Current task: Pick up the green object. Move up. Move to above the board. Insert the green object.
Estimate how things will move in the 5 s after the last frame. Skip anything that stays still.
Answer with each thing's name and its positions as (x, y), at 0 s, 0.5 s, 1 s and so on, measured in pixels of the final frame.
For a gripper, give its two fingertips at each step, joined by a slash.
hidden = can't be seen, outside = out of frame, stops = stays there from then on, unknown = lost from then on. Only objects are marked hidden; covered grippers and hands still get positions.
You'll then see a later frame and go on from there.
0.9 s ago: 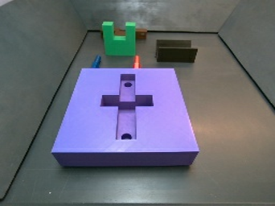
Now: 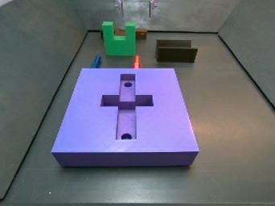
green U-shaped block: (119, 39) (119, 39) (119, 39) (119, 39) (119, 39) (118, 38) (117, 39) (115, 15) (114, 1) hidden hidden
gripper: (150, 15)/(122, 16) (147, 22)/(120, 23) (144, 30)/(118, 30) (137, 32)/(122, 32) (134, 32)/(122, 32) (135, 30)/(123, 30) (135, 31)/(123, 31) (135, 14)/(123, 15) outside outside outside

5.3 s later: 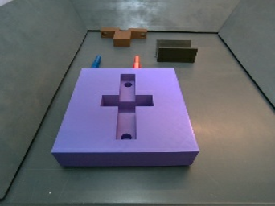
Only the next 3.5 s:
green U-shaped block: hidden (108, 12) (114, 40) (120, 69) (124, 76) (129, 78) (133, 80) (126, 81)
gripper: outside outside (142, 32)/(119, 33) (148, 61)/(127, 61) (160, 71)/(139, 71) (151, 70)/(129, 71) (164, 69)/(142, 70) (156, 71)/(135, 71)

